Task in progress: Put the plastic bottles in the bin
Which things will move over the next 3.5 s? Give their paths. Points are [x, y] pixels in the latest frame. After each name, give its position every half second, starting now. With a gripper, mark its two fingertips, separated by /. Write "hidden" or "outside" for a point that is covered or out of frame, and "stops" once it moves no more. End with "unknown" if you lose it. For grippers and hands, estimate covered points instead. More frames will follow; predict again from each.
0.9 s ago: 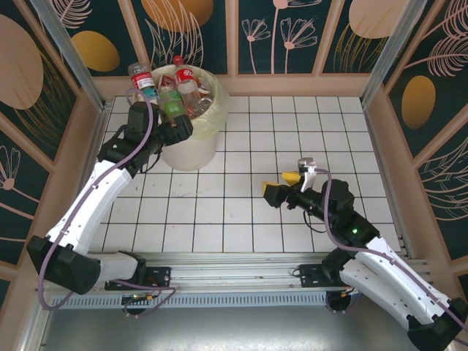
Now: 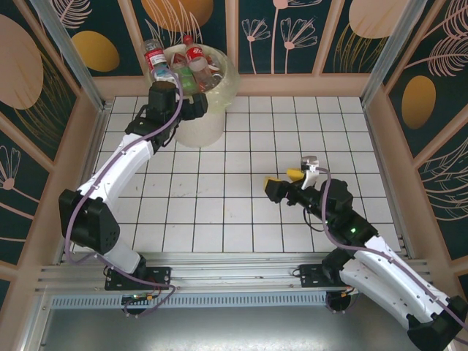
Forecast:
robot's left gripper: [174, 102]/[200, 98] [163, 119]/[190, 116] [141, 158]/[169, 155] [124, 164]/[151, 159] [122, 166]/[148, 161] [125, 159]/[151, 155] stops
robot's right gripper: [266, 178]/[286, 171] [286, 160]/[312, 162] [316, 156]/[341, 162] [318, 161]/[343, 166] [316, 160]/[341, 164] [317, 156]/[342, 160] stops

